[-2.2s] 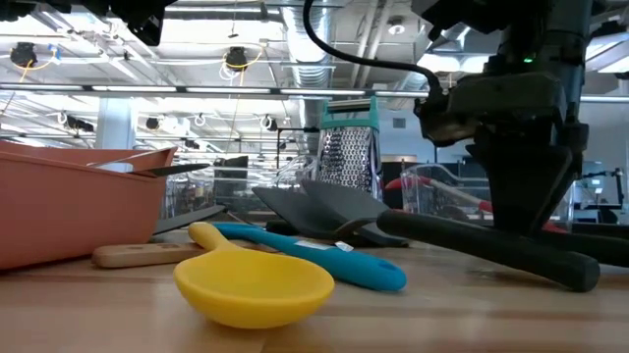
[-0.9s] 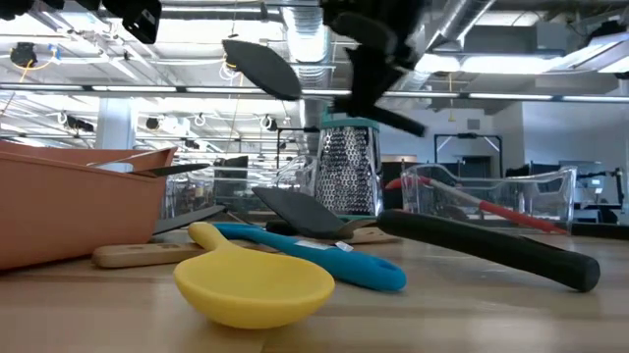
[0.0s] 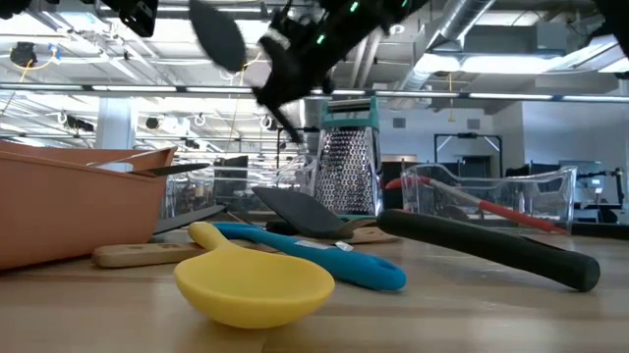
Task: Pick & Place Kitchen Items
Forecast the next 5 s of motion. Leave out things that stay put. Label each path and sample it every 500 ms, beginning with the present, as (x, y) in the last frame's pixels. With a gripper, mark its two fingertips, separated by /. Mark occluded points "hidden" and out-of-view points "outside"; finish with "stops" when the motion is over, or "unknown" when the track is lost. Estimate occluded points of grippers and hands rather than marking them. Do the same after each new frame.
black serving spoon: (244, 74) (227, 133) (214, 147) (221, 191) stops
robot's right gripper: (257, 102)/(264, 103) (248, 160)/(254, 160) (241, 172)/(246, 172) (242, 168)/(255, 168) (285, 96)/(295, 104) (324, 65)/(325, 66) (321, 42)/(321, 42) (375, 86)/(375, 87) (421, 108)/(422, 108) (439, 184)/(440, 185) (423, 192)/(424, 193)

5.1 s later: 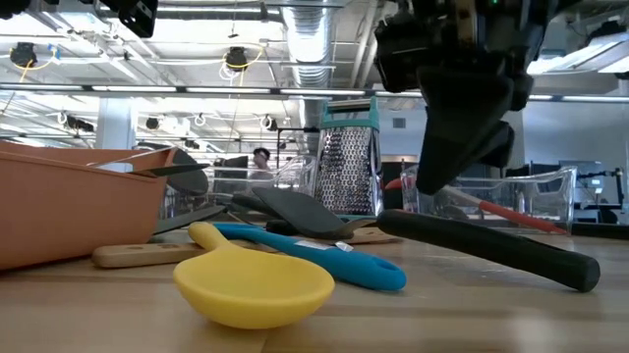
black spatula: (425, 232) (425, 232) (425, 232) (427, 232) (434, 232) (417, 193) (374, 120) (332, 46) (282, 49) (233, 86) (233, 146)
wooden slotted spatula: (244, 248) (244, 248) (244, 248) (246, 248) (261, 247) (272, 246) stops
robot's right gripper: (419, 192)/(420, 193) (407, 198)/(413, 205) (386, 182)/(413, 210) (377, 185)/(405, 209) (377, 248)/(406, 264) (393, 252)/(404, 258) (378, 117)/(379, 117) (324, 42)/(324, 42) (275, 51)/(275, 51) (235, 95)/(235, 95) (235, 153)/(235, 153)

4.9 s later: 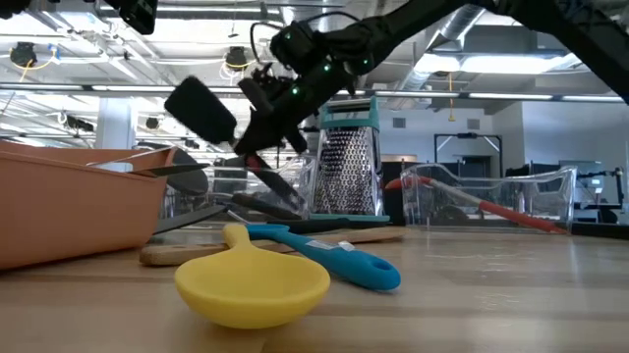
black spatula: (233, 145) (235, 149) (228, 165) (229, 174) (230, 180) stops
robot's left gripper: outside outside outside outside outside outside outside outside outside (253, 1)/outside (305, 36)/(300, 30)
robot's right gripper: (234, 149)/(234, 149) (239, 154)/(239, 154) (234, 149)/(240, 153) (264, 109)/(274, 122) (314, 109)/(315, 109) (324, 81)/(324, 81) (358, 46)/(358, 46) (385, 39)/(385, 39) (381, 62)/(381, 62) (383, 88)/(383, 88) (448, 23)/(448, 23)

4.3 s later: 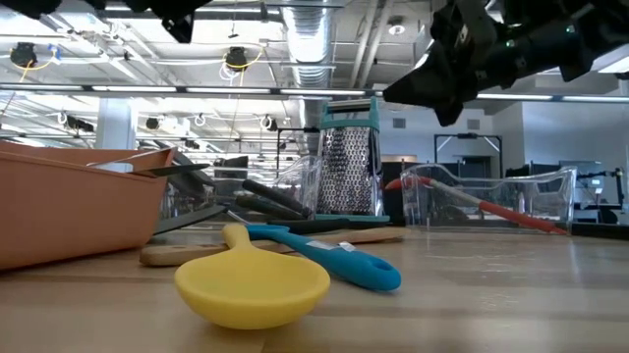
robot's left gripper: outside (278, 45)/(274, 37) (350, 8)/(345, 5) (406, 28)/(406, 28) (366, 50)/(366, 50) (353, 73)/(352, 73) outside outside outside outside (396, 34)/(396, 34)
robot's right gripper: (383, 95)/(383, 96) (413, 53)/(413, 53) (482, 12)/(482, 12) (492, 14)/(491, 14) (489, 22)/(489, 22) (489, 24)/(489, 25) (489, 25)/(488, 25) (488, 30)/(488, 30) (487, 32)/(487, 32) (487, 32)/(487, 32) (482, 43)/(482, 43)

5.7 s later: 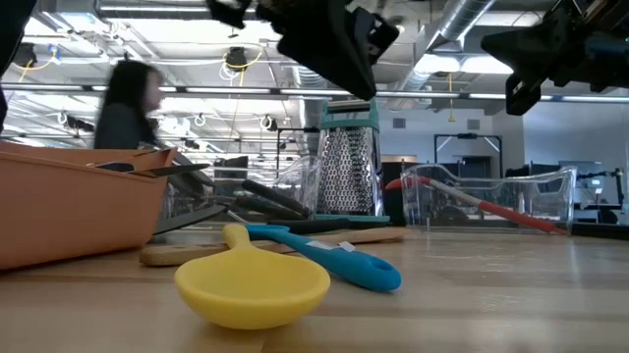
blue silicone spoon: (324, 255) (324, 255) (324, 255) (324, 255) (324, 253) (329, 249) (336, 216) (332, 109) (322, 14) (328, 14) (344, 29)
wooden slotted spatula: (269, 246) (269, 246) (269, 246) (269, 246) (266, 246) (260, 246) stops
robot's left gripper: (364, 93)/(364, 93) (357, 137)/(349, 138) (346, 165)/(323, 163) (316, 208)/(293, 209) (300, 243)/(276, 248) (301, 251)/(284, 254) (297, 250)/(295, 250) (331, 104)/(331, 104) (339, 7)/(339, 7) (345, 10)/(345, 10) (357, 12)/(357, 12)
robot's right gripper: (482, 43)/(482, 43) (482, 43)/(482, 43) (482, 43)/(482, 43) (483, 42)/(482, 42) (483, 42)/(482, 42) (483, 42)/(483, 42) (482, 43)/(482, 44) (482, 44)/(482, 44) (482, 45)/(482, 45) (475, 60)/(475, 60) (480, 44)/(480, 45)

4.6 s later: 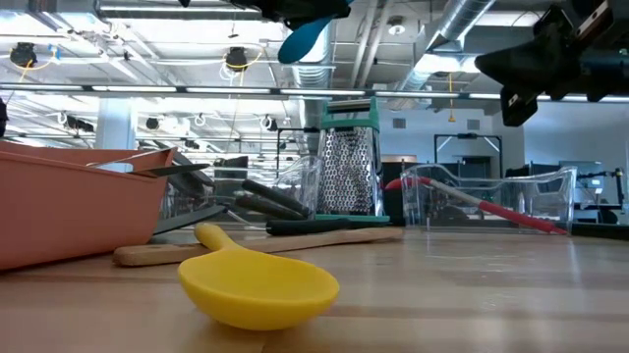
blue silicone spoon: (329, 14) (348, 32) (352, 35) (354, 34) (354, 31) (353, 26) (357, 24) (392, 34) (425, 53) (447, 109) (456, 155)
robot's left gripper: (346, 8)/(345, 8) (364, 27)/(363, 27) (372, 31)/(372, 31) (373, 26)/(373, 25) (377, 17)/(376, 16) (377, 17)/(376, 16) outside outside outside outside outside
robot's right gripper: (475, 62)/(475, 62) (480, 38)/(477, 41) (437, 29)/(425, 49) outside/(382, 4) outside outside outside (405, 3)/(405, 7) (430, 26)/(432, 28) (446, 95)/(448, 97) (452, 146)/(455, 148)

